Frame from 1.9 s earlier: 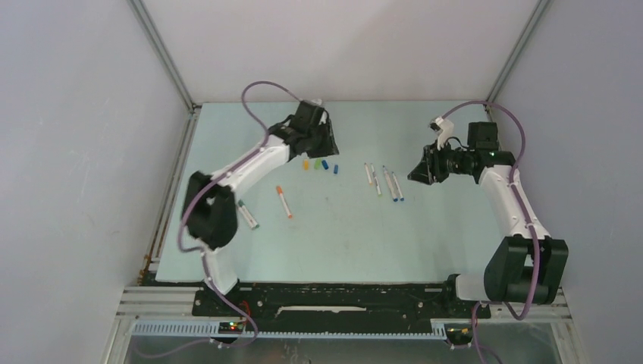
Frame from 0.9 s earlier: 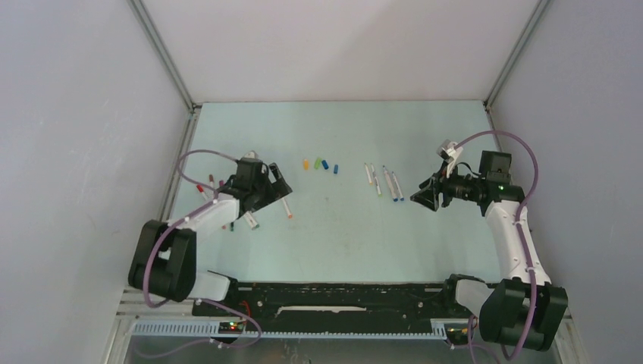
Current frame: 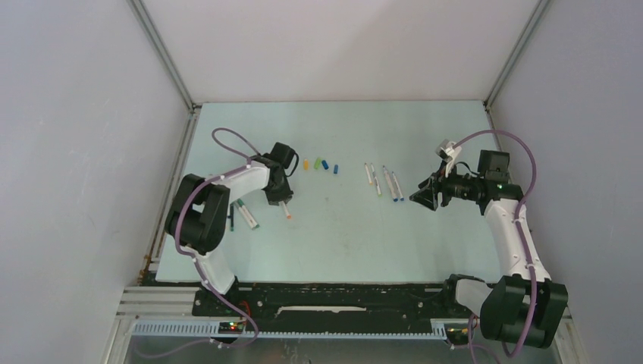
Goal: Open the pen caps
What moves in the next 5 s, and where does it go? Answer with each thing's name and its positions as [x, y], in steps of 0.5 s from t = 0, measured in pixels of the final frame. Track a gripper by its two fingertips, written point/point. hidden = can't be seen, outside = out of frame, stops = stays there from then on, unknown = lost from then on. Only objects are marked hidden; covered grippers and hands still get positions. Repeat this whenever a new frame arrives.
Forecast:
white marker with orange ends: [284, 202] [289, 202] [318, 196] [360, 191] [368, 191] [372, 190] [372, 203] [372, 205] [369, 205] [358, 197] [361, 196]
orange pen cap: hidden hidden [316, 180] [358, 173] [366, 175] [370, 173] [367, 187] [368, 190] hidden hidden hidden
robot's left gripper: [280, 203]/[286, 201] [286, 205]/[287, 204] [319, 196]/[320, 195] [364, 190]/[364, 190] [369, 192]/[370, 192] [372, 191]/[373, 191] [350, 178]/[366, 180] [361, 183]/[372, 187] [370, 187]/[370, 187] [351, 173]/[351, 173] [317, 137]/[317, 137]
robot's right gripper: [410, 196]/[418, 186] [405, 197]/[412, 185] [383, 214]/[385, 202] [371, 204]/[375, 197] [367, 204]/[370, 200] [367, 203]/[367, 203] [368, 215]/[368, 215] [369, 219]/[369, 219] [368, 219]/[368, 219] [357, 206]/[357, 206] [352, 217]/[352, 217]

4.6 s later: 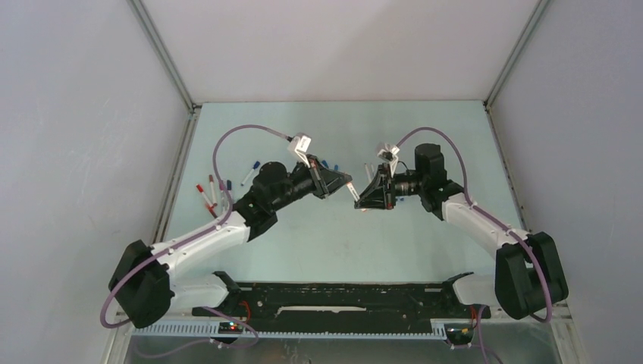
white marker with orange ends: [355, 193] [364, 197] [379, 197] [412, 180] [412, 184] [407, 188] stops
robot's left gripper: [348, 173]/[348, 173] [289, 109]/[289, 109] [284, 133]/[284, 133] [292, 180]/[292, 180] [295, 186]/[295, 186] [298, 188]/[298, 188] [302, 189]/[302, 189] [318, 190]/[318, 190] [342, 167]/[342, 167] [348, 161]/[348, 161] [347, 167]/[347, 167]
robot's right gripper: [355, 205]/[355, 205] [354, 231]/[354, 231] [381, 200]/[381, 200] [413, 188]/[413, 188] [412, 189]/[413, 189] [407, 195]/[409, 195] [404, 195]/[410, 195] [408, 187]/[416, 184] [413, 186]/[420, 182] stops

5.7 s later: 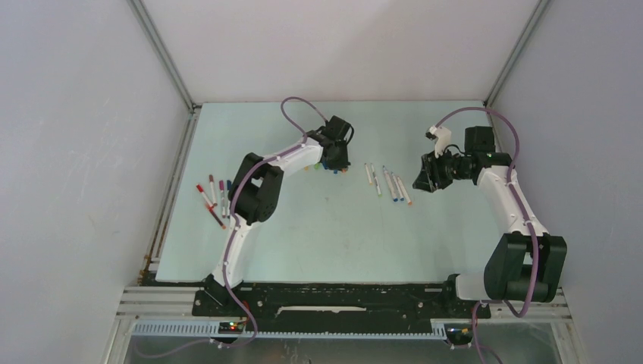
robot's left gripper: [344, 169]/[346, 169] [343, 168]/[347, 167] [335, 156]/[340, 155] [275, 175]/[295, 173] [244, 186]/[264, 177] [231, 158]/[250, 155] [236, 168]/[249, 169] [242, 174]/[251, 173] [245, 175]/[250, 175] [248, 177]/[255, 176] [256, 178]/[256, 178]

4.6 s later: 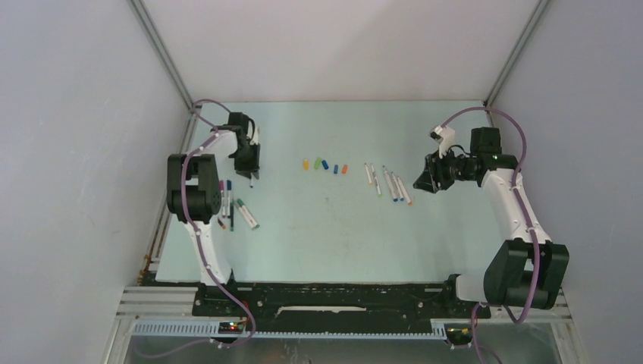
white marker with blue ends: [252, 173] [260, 173] [282, 176] [337, 170] [353, 176] [368, 182] [381, 188] [383, 193] [385, 199] [383, 203] [383, 204]
dark blue pen cap: hidden hidden [280, 164] [334, 155] [351, 161] [366, 167] [380, 174] [381, 179] [381, 185] [379, 190] [379, 191]
robot's left gripper: [252, 177]/[257, 177] [261, 178]/[262, 178] [282, 180]/[282, 180] [338, 176]/[338, 176] [372, 192]/[372, 192] [381, 194]/[381, 195] [382, 194]/[382, 194] [383, 194]/[388, 197] [355, 179]/[371, 190] [365, 187]/[378, 193] [380, 184]/[385, 186]
robot's right gripper: [414, 184]/[421, 179] [413, 184]/[420, 179] [388, 197]/[391, 190] [379, 203]/[380, 196] [382, 191]/[383, 184] [380, 188]/[381, 185] [377, 188]/[378, 186] [378, 187]/[378, 187] [381, 199]/[381, 199] [380, 203]/[380, 203] [379, 204]/[379, 204]

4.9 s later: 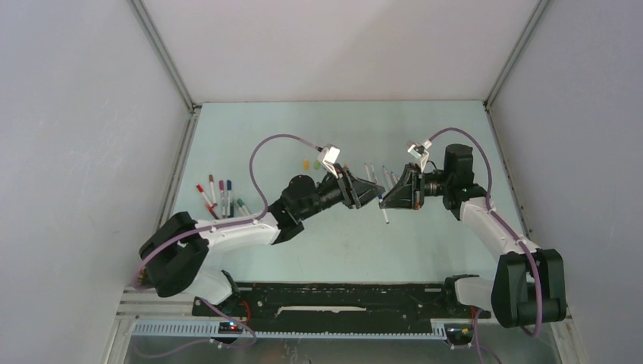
white marker with blue ends: [383, 204] [383, 204] [381, 204] [371, 210] [383, 204] [407, 196] [416, 194] stops
dark blue pen cap: [379, 191] hidden hidden hidden hidden hidden hidden hidden hidden hidden [355, 167]
robot's left gripper: [378, 185]/[384, 188] [384, 185]/[388, 187] [385, 188]/[387, 189] [372, 179]/[374, 180] [329, 125]/[330, 125] [327, 183]/[328, 183] [325, 192]/[327, 192] [325, 194]/[326, 194] [336, 185]/[338, 185] [354, 170]/[356, 170] [356, 166]/[357, 166]
robot's right gripper: [379, 204]/[379, 204] [379, 203]/[379, 203] [378, 203]/[378, 203] [367, 200]/[367, 200] [367, 208]/[367, 208] [409, 190]/[409, 190] [417, 188]/[417, 188] [412, 191]/[418, 190] [416, 180]/[423, 177] stops

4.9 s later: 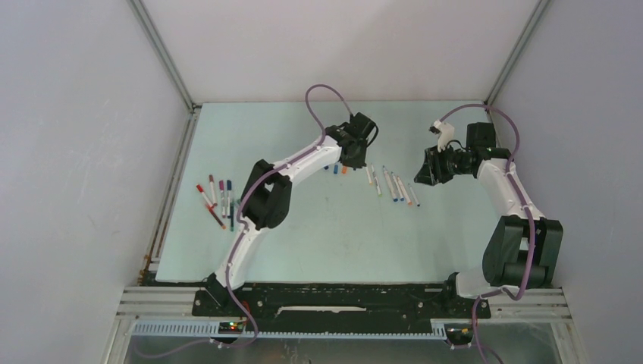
white marker with green cap: [249, 213] [249, 213] [249, 213] [249, 213] [249, 213] [249, 213] [251, 213] [252, 212] [253, 211] [262, 209] [276, 208]
robot's left gripper: [356, 166]/[358, 166] [354, 169]/[355, 169] [353, 169]/[356, 170] [353, 166]/[357, 166] [332, 151]/[341, 151] [264, 189]/[282, 185] [251, 216]/[261, 210] [251, 215]/[260, 210] [252, 215]/[260, 210] [262, 210]/[264, 209] [277, 211]/[280, 210]

